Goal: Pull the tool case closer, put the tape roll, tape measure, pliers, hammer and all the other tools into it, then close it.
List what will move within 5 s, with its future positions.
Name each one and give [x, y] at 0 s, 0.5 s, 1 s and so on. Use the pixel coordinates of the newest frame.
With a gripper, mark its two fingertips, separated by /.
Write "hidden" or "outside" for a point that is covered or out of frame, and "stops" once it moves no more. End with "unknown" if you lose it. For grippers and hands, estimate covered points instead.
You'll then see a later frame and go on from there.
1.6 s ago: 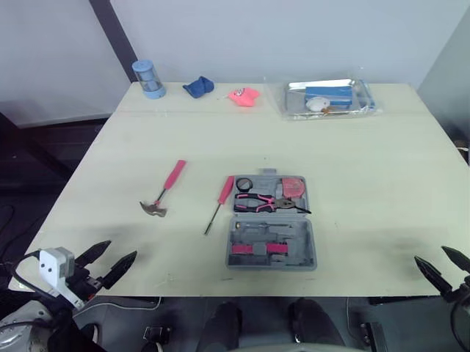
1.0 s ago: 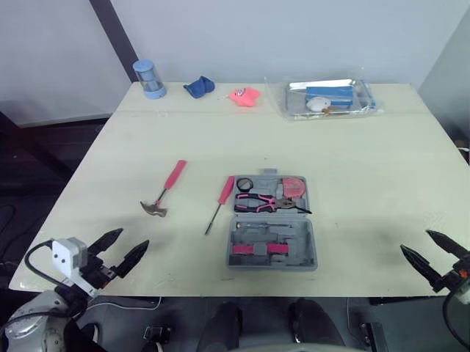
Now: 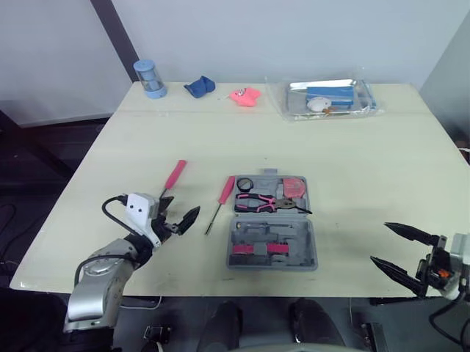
hammer with pink handle: [165, 189] [165, 189] [165, 189] [165, 189] [165, 189] [163, 188] [168, 204] [174, 219] [179, 234] stops
left gripper: [174, 197]/[200, 206] [164, 196]/[191, 203] [155, 196]/[182, 200] [145, 195]/[173, 197] [151, 191]/[178, 194] [159, 194]/[164, 194] [165, 209]/[170, 210] [170, 225]/[175, 226] [175, 241]/[181, 241] [164, 227]/[192, 233] [181, 210]/[188, 243]
right gripper: [384, 224]/[370, 256] [379, 219]/[365, 253] [373, 215]/[361, 251] [368, 210]/[356, 248] [365, 209]/[352, 246] [361, 209]/[350, 249] [356, 210]/[349, 252] [351, 210]/[348, 254] [346, 211]/[347, 257] stops

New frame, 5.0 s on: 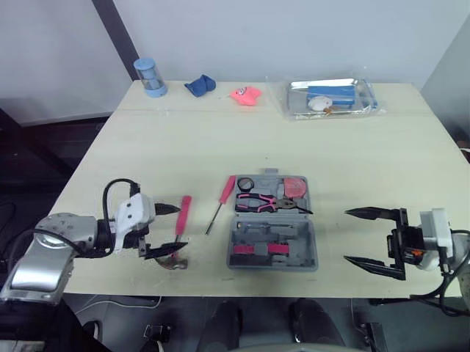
hammer with pink handle: [179, 234] [179, 234] [179, 234] [179, 234] [179, 234] [165, 242] [145, 266] [153, 256] [166, 241] [172, 239] [177, 237]
left gripper: [181, 210]/[188, 243] [184, 219]/[171, 248] [187, 228]/[158, 251] [190, 237]/[161, 249] [186, 241]/[170, 245] [171, 253]/[166, 255] [163, 273]/[160, 277] [171, 248]/[172, 253] [179, 224]/[181, 228] [182, 219]/[185, 224] [184, 215]/[189, 219]
right gripper: [344, 212]/[344, 257] [344, 206]/[342, 250] [344, 201]/[341, 245] [344, 201]/[340, 244] [344, 200]/[339, 242] [343, 199]/[337, 242] [339, 199]/[335, 242] [336, 198]/[332, 239] [333, 196]/[330, 238] stops

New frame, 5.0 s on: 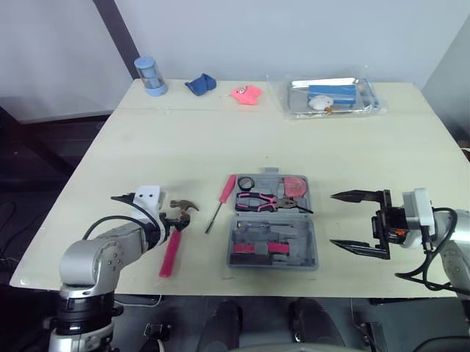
hammer with pink handle: [177, 237] [178, 237] [179, 237] [180, 229] [181, 220] [204, 215] [247, 218] [263, 224] [270, 230] [274, 233] [275, 233]
left gripper: [184, 215]/[189, 219] [183, 214]/[189, 216] [182, 212]/[189, 213] [191, 206]/[197, 208] [201, 198]/[205, 202] [232, 199]/[233, 205] [277, 213]/[276, 220] [293, 224]/[292, 230] [297, 232]/[296, 238] [301, 236]/[299, 242] [302, 236]/[300, 243]
right gripper: [330, 196]/[330, 241] [330, 195]/[329, 239] [330, 194]/[329, 238] [332, 195]/[330, 239] [333, 197]/[332, 240] [340, 200]/[338, 243] [352, 207]/[347, 249] [357, 213]/[349, 254] stops

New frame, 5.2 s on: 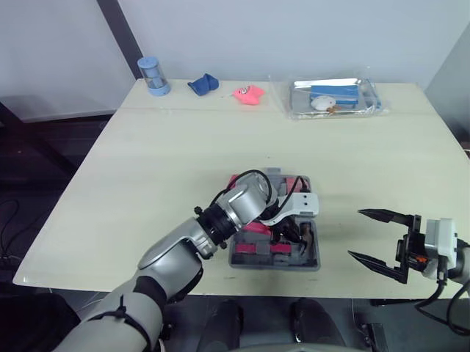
left gripper: [302, 236]/[300, 243] [299, 215]/[300, 230] [296, 194]/[300, 217] [290, 198]/[293, 220] [283, 209]/[284, 226] [278, 218]/[278, 228] [278, 224]/[278, 227] [280, 229]/[280, 231] stops
right gripper: [358, 210]/[348, 252] [356, 210]/[346, 250] [354, 209]/[344, 249] [353, 209]/[343, 248] [354, 208]/[343, 248] [354, 207]/[343, 247] [353, 207]/[343, 247] [352, 207]/[342, 247] [352, 207]/[342, 247] [356, 207]/[344, 244] [360, 208]/[346, 242]

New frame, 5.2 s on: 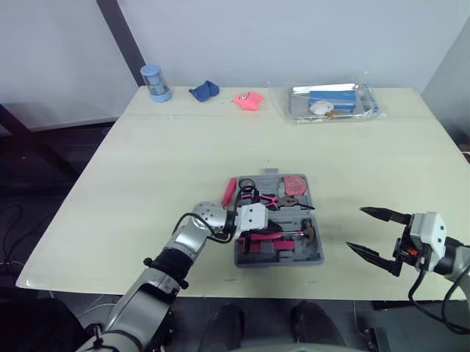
left gripper: [283, 228]/[282, 231] [282, 232]/[281, 235] [281, 237]/[281, 240] [282, 238]/[281, 241] [278, 238]/[278, 241] [253, 205]/[259, 210] [194, 223]/[210, 231] [134, 242]/[160, 252] [161, 229]/[186, 236] [188, 216]/[212, 220] [214, 202]/[238, 204]
right gripper: [360, 209]/[346, 242] [359, 210]/[346, 243] [359, 210]/[345, 244] [358, 210]/[345, 244] [358, 208]/[345, 243] [362, 203]/[347, 235] [400, 233]/[381, 259] [438, 263]/[415, 282] [414, 243]/[394, 268] [390, 224]/[374, 253] [366, 204]/[353, 239]

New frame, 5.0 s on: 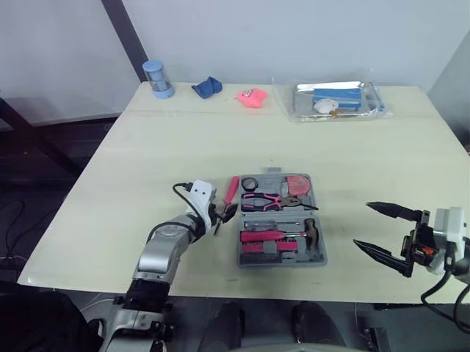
screwdriver with pink handle: [227, 205] [221, 205] [200, 223] [180, 241] [180, 241] [180, 241] [180, 241] [178, 242] [178, 242] [181, 242] [185, 242]
left gripper: [214, 202]/[238, 204] [219, 201]/[228, 203] [198, 216]/[206, 217] [174, 230]/[186, 230] [160, 222]/[188, 227] [163, 215]/[171, 243] [172, 227]/[146, 258] [183, 226]/[156, 246] [191, 226]/[166, 236] [189, 229]/[172, 235] [187, 232]/[179, 235]
right gripper: [366, 204]/[353, 239] [361, 203]/[350, 241] [351, 208]/[346, 249] [342, 213]/[343, 256] [344, 214]/[344, 257] [344, 212]/[343, 254] [344, 209]/[341, 250] [344, 208]/[339, 248] [344, 207]/[338, 247] [344, 205]/[338, 245] [344, 204]/[337, 243]

